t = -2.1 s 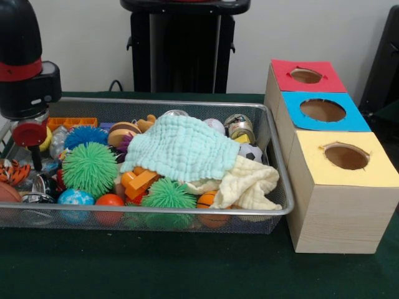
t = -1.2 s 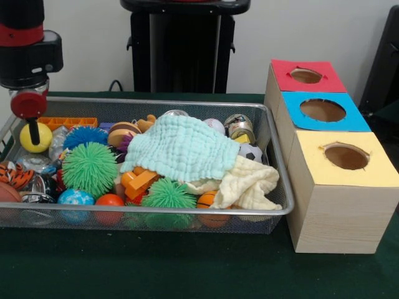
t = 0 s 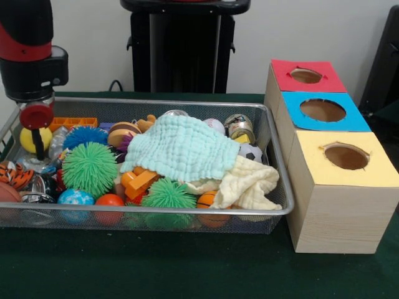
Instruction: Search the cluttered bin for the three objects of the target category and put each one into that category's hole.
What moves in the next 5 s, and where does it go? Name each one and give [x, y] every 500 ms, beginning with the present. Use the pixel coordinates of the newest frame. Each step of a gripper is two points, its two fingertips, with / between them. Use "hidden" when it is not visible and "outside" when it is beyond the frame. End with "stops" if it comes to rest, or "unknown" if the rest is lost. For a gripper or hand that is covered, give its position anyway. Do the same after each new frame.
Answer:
gripper: [38, 155]/[33, 143] [37, 162]/[32, 151] [20, 163]/[16, 151] [14, 161]/[10, 149] [12, 161]/[9, 150] [11, 162]/[11, 151] [18, 170]/[20, 160] [17, 170]/[20, 162] [15, 170]/[20, 163] [9, 173]/[16, 168] [7, 174]/[15, 169]

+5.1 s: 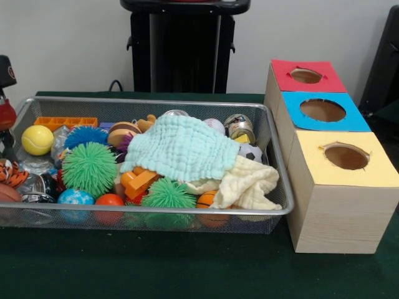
striped tiger plush toy: [9, 173] [19, 177] [21, 178] [21, 178] [21, 178] [21, 178] [21, 178] [18, 175] [14, 171] [14, 155] [28, 119]
gripper: [7, 174]/[15, 169] [43, 165]/[48, 160] [89, 151]/[90, 147] [100, 154]/[99, 150] [77, 146]/[73, 142] [41, 145]/[38, 141] [20, 178]/[22, 172] [26, 185]/[27, 176] [17, 181]/[17, 178] [16, 166]/[16, 164] [29, 125]/[29, 123]

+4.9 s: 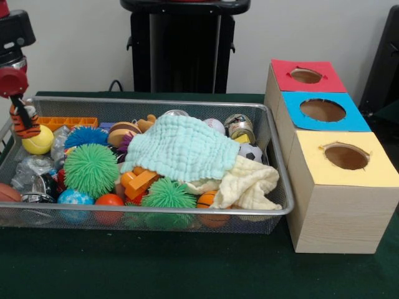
striped tiger plush toy: [24, 120] [44, 115] [72, 115] [79, 116] [67, 125] [51, 143] [43, 156] stops
gripper: [26, 130]/[25, 128] [46, 121]/[46, 120] [73, 122]/[72, 120] [88, 126]/[83, 119] [62, 136]/[59, 127] [37, 129]/[36, 119] [36, 99]/[35, 89] [17, 107]/[17, 98] [4, 138]/[6, 129] [3, 154]/[5, 145] outside

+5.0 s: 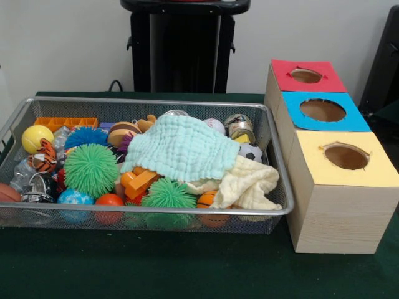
gripper: outside outside outside outside [33, 162]/[28, 155] [49, 173]/[43, 166] [41, 171]/[35, 164] [3, 163]/outside outside outside outside

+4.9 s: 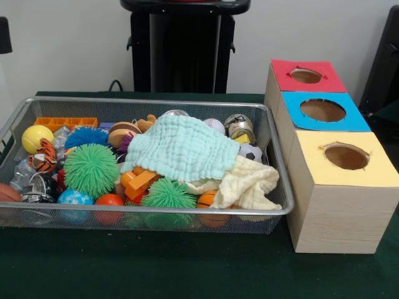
gripper: outside outside [11, 159]/[7, 152] [31, 160]/[26, 154] [35, 165]/[30, 157] [26, 166]/[18, 159] [26, 165]/[17, 158] [19, 167]/[9, 160] [2, 175]/outside [2, 180]/outside [7, 177]/outside

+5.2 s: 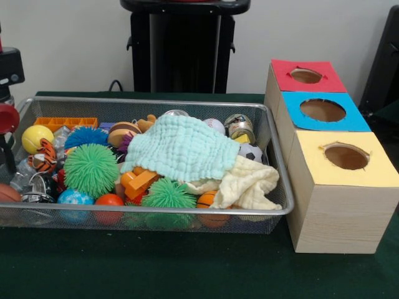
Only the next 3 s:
gripper: [9, 173]/outside [17, 169]/[7, 162] [27, 170]/[16, 163] [37, 173]/[27, 167] [24, 177]/[14, 171] [11, 180]/[0, 173] [11, 179]/[1, 173]

